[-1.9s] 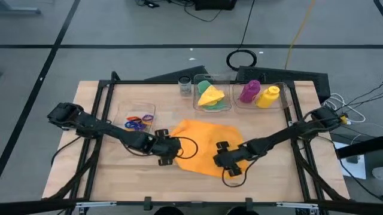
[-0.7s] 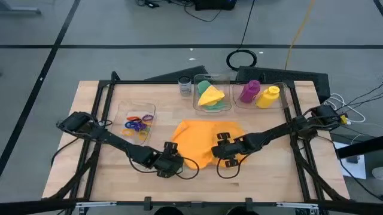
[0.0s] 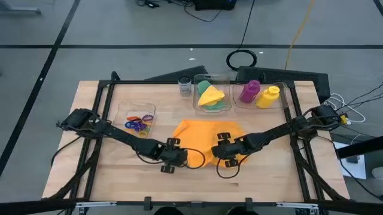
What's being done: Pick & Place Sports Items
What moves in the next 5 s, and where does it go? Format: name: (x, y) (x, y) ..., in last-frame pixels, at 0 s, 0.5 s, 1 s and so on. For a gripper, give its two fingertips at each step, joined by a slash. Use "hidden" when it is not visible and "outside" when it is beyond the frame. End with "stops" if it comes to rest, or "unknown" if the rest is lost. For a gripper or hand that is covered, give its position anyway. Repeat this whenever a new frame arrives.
left gripper: (183, 162)/(184, 159) (179, 163)/(180, 161) (174, 165)/(175, 163) (170, 168)/(171, 165) (170, 168)/(171, 165) (172, 166)/(172, 164) (174, 164)/(175, 161) (178, 163)/(179, 161) (181, 163)/(182, 161) (181, 165)/(182, 163) (181, 167)/(181, 164)
right gripper: (220, 157)/(219, 155) (220, 157)/(219, 155) (221, 158)/(220, 156) (222, 160)/(221, 157) (223, 160)/(222, 157) (224, 160)/(223, 156) (217, 160)/(214, 153) (210, 163)/(208, 155) (204, 165)/(202, 157) stops

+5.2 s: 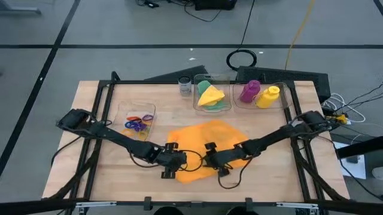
orange cloth bag: (209, 150) (216, 157) (220, 157) (221, 158) (221, 158) (214, 161) (208, 162) (204, 162) stops
left gripper: (181, 167)/(181, 165) (183, 165)/(183, 162) (188, 159)/(189, 156) (190, 156)/(190, 153) (190, 156)/(190, 154) (184, 161)/(185, 159) (182, 165)/(183, 163) (184, 163)/(185, 161) (193, 153)/(193, 150) (200, 142)/(201, 139) (200, 137)/(200, 134)
right gripper: (203, 166)/(202, 159) (217, 171)/(215, 165) (217, 167)/(215, 160) (220, 156)/(218, 148) (231, 155)/(229, 148) (229, 152)/(228, 146) (228, 151)/(227, 145) (229, 151)/(228, 145) (233, 155)/(231, 149) (236, 157)/(235, 150) (234, 154)/(232, 147)

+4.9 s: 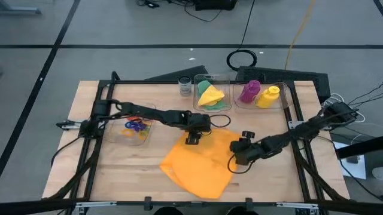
orange cloth bag: (203, 161) (199, 158) (198, 158) stops
left gripper: (201, 137)/(202, 134) (195, 136)/(196, 133) (192, 135)/(193, 133) (190, 135)/(190, 133) (185, 133)/(185, 131) (182, 131)/(182, 129) (184, 130)/(184, 128) (186, 130)/(185, 126) stops
right gripper: (235, 155)/(233, 148) (230, 150)/(229, 144) (229, 147)/(228, 140) (228, 144)/(228, 137) (226, 140)/(225, 133) (220, 136)/(220, 129) (218, 133)/(220, 125) (219, 133)/(221, 124) (220, 133)/(222, 123) (221, 134)/(224, 124) (223, 133)/(226, 125)

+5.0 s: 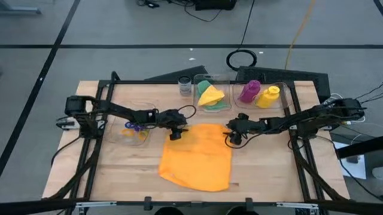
orange cloth bag: (196, 157) (196, 157) (196, 157) (196, 157) (196, 157) (195, 155) (195, 157) (196, 160) (196, 163) (196, 165) (194, 167)
left gripper: (189, 131)/(187, 124) (189, 131)/(187, 124) (189, 131)/(187, 124) (189, 131)/(187, 124) (189, 130)/(187, 125) (187, 127)/(186, 124) (185, 132)/(185, 131) (184, 141)/(184, 139) (183, 149)/(183, 147) (181, 155)/(181, 153) (179, 162)/(179, 160)
right gripper: (223, 133)/(226, 125) (223, 132)/(226, 127) (223, 132)/(225, 126) (223, 133)/(225, 126) (222, 132)/(224, 126) (221, 131)/(223, 128) (222, 135)/(223, 133) (222, 141)/(223, 139) (222, 148)/(223, 145) (223, 154)/(224, 152) (217, 164)/(219, 161)

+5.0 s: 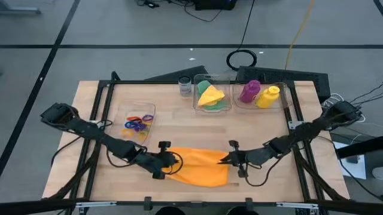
left gripper: (179, 162)/(179, 160) (179, 164)/(179, 163) (179, 168)/(180, 163) (179, 170)/(181, 162) (185, 167)/(186, 160) (182, 173)/(183, 168) (177, 179)/(179, 173) (177, 182)/(179, 177) (179, 174)/(181, 169) (183, 159)/(184, 154) (186, 153)/(187, 148)
right gripper: (217, 164)/(219, 161) (219, 166)/(221, 163) (221, 170)/(221, 165) (222, 173)/(219, 164) (218, 168)/(216, 159) (216, 166)/(215, 158) (216, 166)/(215, 158) (216, 166)/(215, 158) (217, 168)/(215, 160) (217, 167)/(215, 160) (216, 161)/(214, 155)

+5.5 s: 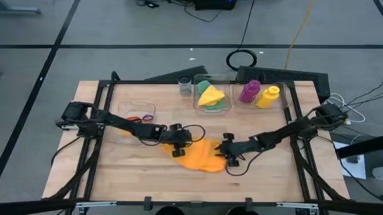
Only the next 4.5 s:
orange cloth bag: (196, 154) (197, 153) (202, 154) (211, 153) (215, 152) stops
left gripper: (190, 146)/(191, 141) (183, 142)/(184, 139) (177, 139)/(178, 135) (181, 136)/(182, 132) (183, 135)/(184, 127) (185, 136)/(185, 125) (186, 139)/(187, 130) (187, 140)/(188, 132) (190, 140)/(191, 133) (194, 139)/(195, 134)
right gripper: (215, 155)/(214, 149) (218, 156)/(217, 150) (223, 158)/(222, 152) (230, 156)/(230, 150) (233, 156)/(233, 149) stops

